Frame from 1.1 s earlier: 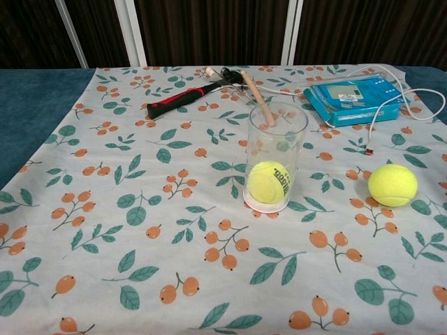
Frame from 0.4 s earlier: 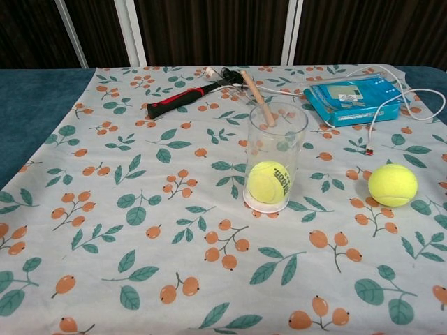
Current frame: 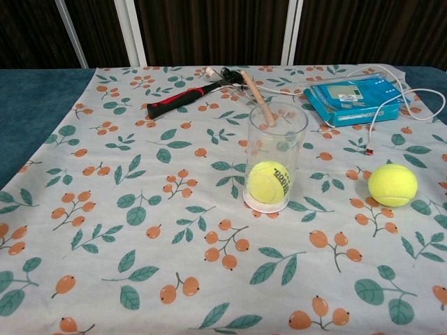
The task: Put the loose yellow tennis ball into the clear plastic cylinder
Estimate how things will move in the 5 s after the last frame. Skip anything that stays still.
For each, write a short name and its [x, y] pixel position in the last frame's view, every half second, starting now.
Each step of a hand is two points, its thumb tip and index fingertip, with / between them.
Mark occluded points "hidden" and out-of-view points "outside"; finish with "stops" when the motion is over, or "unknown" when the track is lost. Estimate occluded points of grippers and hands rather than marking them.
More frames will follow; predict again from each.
yellow tennis ball: [393, 185] [393, 185] [393, 185] [393, 185] [393, 185] [390, 184] [390, 171] [399, 123] [401, 43] [339, 41] [290, 83]
black and silver robot hand: outside outside [434, 161]/[400, 97] [410, 193]/[368, 128] [403, 199]/[368, 137] [393, 201]/[367, 157] [387, 189]/[368, 158] [394, 142]/[377, 108] [395, 65]/[376, 25] [336, 63]/[311, 27] [286, 105]/[265, 69]

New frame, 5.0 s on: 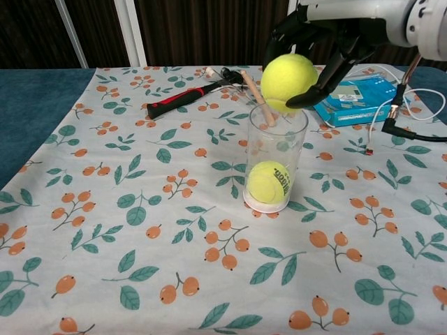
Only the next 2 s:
yellow tennis ball: [290, 83] [277, 137] [274, 149] stops
black and silver robot hand: [286, 105]/[265, 69] [291, 119]/[257, 73] [345, 75]/[315, 31] [419, 33]/[395, 0] outside

